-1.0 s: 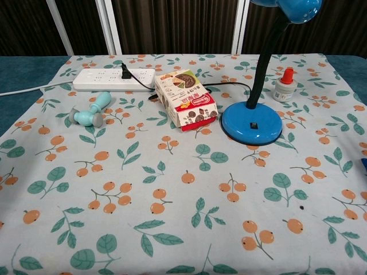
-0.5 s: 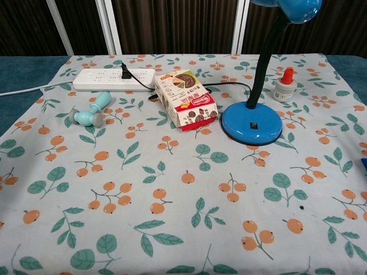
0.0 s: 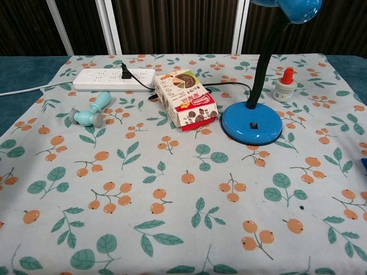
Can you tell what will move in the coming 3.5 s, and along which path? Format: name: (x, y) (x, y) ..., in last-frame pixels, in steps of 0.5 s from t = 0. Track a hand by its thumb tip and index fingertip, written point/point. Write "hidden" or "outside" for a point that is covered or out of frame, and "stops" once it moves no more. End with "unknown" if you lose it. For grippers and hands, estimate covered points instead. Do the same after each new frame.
five-fingered robot hand: outside outside (332, 180)/(296, 132) (292, 167)/(263, 127) (280, 161)/(252, 126) (282, 157)/(255, 120) (293, 136)/(265, 97) outside

